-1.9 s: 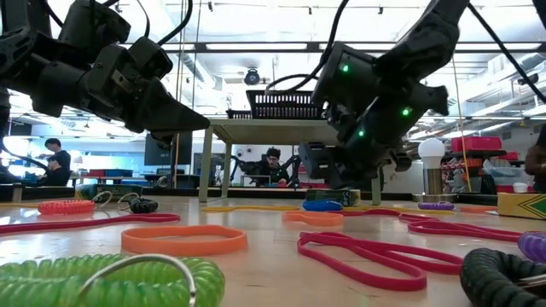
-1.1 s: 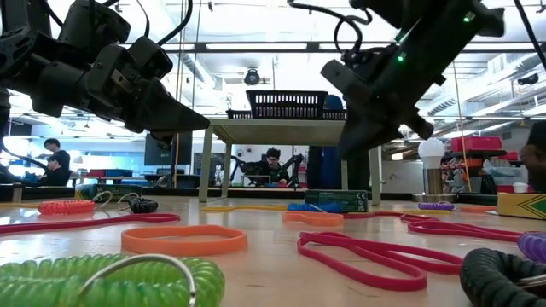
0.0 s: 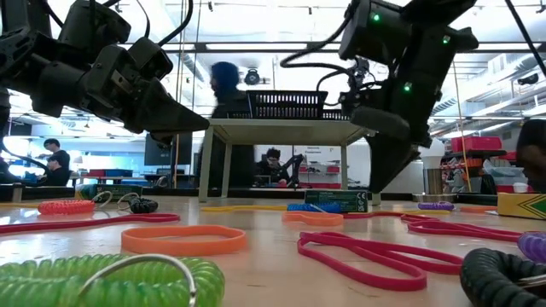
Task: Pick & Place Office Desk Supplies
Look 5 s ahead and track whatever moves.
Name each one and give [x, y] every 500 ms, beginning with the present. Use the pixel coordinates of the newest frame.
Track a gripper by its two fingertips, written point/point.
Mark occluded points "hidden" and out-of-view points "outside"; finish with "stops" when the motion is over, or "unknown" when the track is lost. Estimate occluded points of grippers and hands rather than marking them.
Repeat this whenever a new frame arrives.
Crayola crayon box: [336, 201] [323, 201] [312, 200] [309, 200] [306, 200] [314, 195] [324, 179] [330, 171] [335, 180] [341, 200] [341, 200]
blue coil wristband: [314, 208] [307, 208] [301, 208] stops
orange rubber band: [312, 218] [309, 218] [306, 218] [304, 218] stops
robot's right gripper: [372, 192]/[373, 192] [326, 172]/[328, 174] [329, 169]/[342, 173] [327, 192]/[343, 199] [334, 196]/[337, 198] [337, 182]/[338, 182] [333, 144]/[333, 144] [334, 135]/[334, 135] [333, 129]/[333, 129] [326, 130]/[326, 130] [336, 119]/[336, 119]

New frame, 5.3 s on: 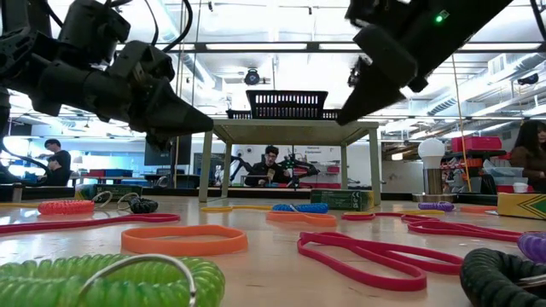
Crayola crayon box: [341, 200] [341, 200] [339, 200] [328, 202] [328, 202] [328, 202] [321, 196] [322, 168] [348, 190] [360, 200] [357, 200]
robot's left gripper: [212, 126]/[211, 123] [212, 126]/[211, 123] [212, 126]/[211, 123] [212, 126]/[211, 123] [211, 127]/[211, 124] [211, 128]/[211, 124] [212, 124]/[212, 121] [217, 116]/[217, 112] [239, 147]/[239, 129] [245, 156]/[239, 140] [244, 153]/[239, 141]
robot's right gripper: [339, 125]/[339, 125] [346, 178]/[346, 178] [346, 190]/[346, 190] [324, 161]/[328, 163] [342, 179]/[356, 184] [344, 193]/[355, 199] [342, 186]/[343, 187] [337, 136]/[337, 136] [332, 106]/[332, 106] [362, 117]/[363, 118] [376, 178]/[391, 184]

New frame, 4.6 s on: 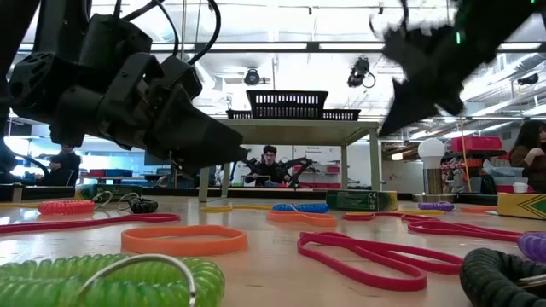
Crayola crayon box: [362, 200] [356, 200] [343, 201] [328, 201] [322, 200] [311, 188] [310, 173] [308, 158] [308, 145] [303, 144] [295, 139]
robot's left gripper: [244, 154]/[238, 141] [244, 153]/[239, 141] [244, 153]/[238, 141] [244, 154]/[238, 142] [244, 156]/[240, 143] [248, 173]/[249, 154] [278, 181]/[286, 163] [286, 170]/[287, 162] [288, 160]/[288, 153] [288, 157]/[287, 151] [274, 152]/[271, 145]
robot's right gripper: [379, 142]/[379, 142] [373, 178]/[390, 184] [354, 172]/[366, 182] [346, 194]/[363, 205] [348, 196]/[349, 196] [333, 165]/[333, 165] [323, 137]/[323, 137] [325, 125]/[325, 125] [315, 103]/[323, 105] [313, 65]/[329, 79] [298, 62]/[315, 82]

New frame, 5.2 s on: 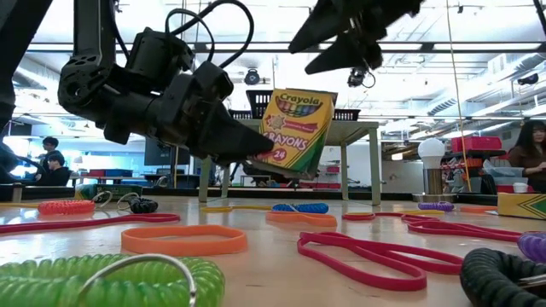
Crayola crayon box: [293, 134] [293, 142] [293, 139] [286, 125] [304, 142] [323, 159] [325, 171] [322, 174] [322, 174] [320, 173] [306, 145]
robot's left gripper: [274, 151]/[271, 145] [271, 159]/[266, 156] [272, 156]/[268, 152] [262, 141]/[256, 133] [214, 105]/[208, 93] [214, 106]/[209, 95] [213, 110]/[208, 100] stops
robot's right gripper: [290, 52]/[306, 72] [301, 69]/[316, 95] [298, 114]/[310, 133] [294, 100]/[300, 110] [289, 46]/[296, 57] [334, 136]/[346, 140] [316, 155]/[334, 160] [309, 139]/[335, 149] [315, 120]/[339, 127] [314, 141]/[332, 145] [301, 130]/[311, 133]

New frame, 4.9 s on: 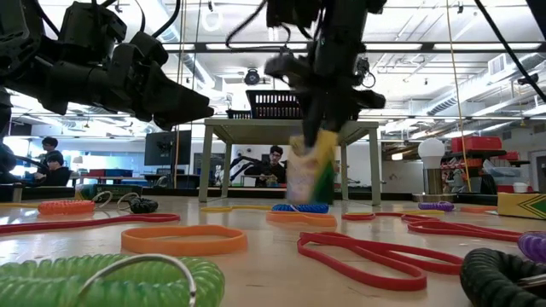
Crayola crayon box: [311, 169] [287, 49] [305, 61] [306, 81] [309, 92] [311, 95] stops
robot's right gripper: [309, 143]/[321, 146] [292, 26]/[302, 34] [311, 44]/[319, 49] [306, 70]/[314, 73] [307, 80]/[316, 82] [307, 84]/[317, 86] [310, 84]/[320, 86] [309, 84]/[322, 86] [305, 83]/[321, 87] [304, 83]/[314, 85] [308, 84]/[316, 86]

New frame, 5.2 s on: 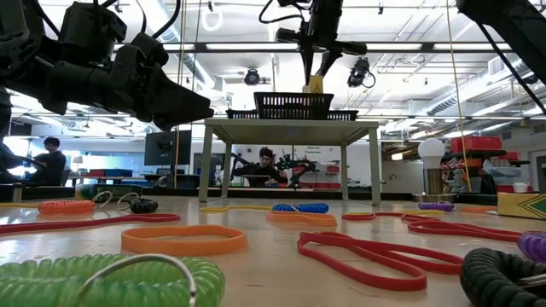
robot's right gripper: [309, 84]/[318, 86] [308, 84]/[320, 86] [304, 70]/[325, 74] [300, 31]/[305, 33] [255, 28]/[256, 28] [269, 63]/[270, 63] [308, 97]/[318, 102] [307, 146]/[325, 155] [318, 188]/[334, 191] [322, 181]/[336, 184] outside/[510, 221]

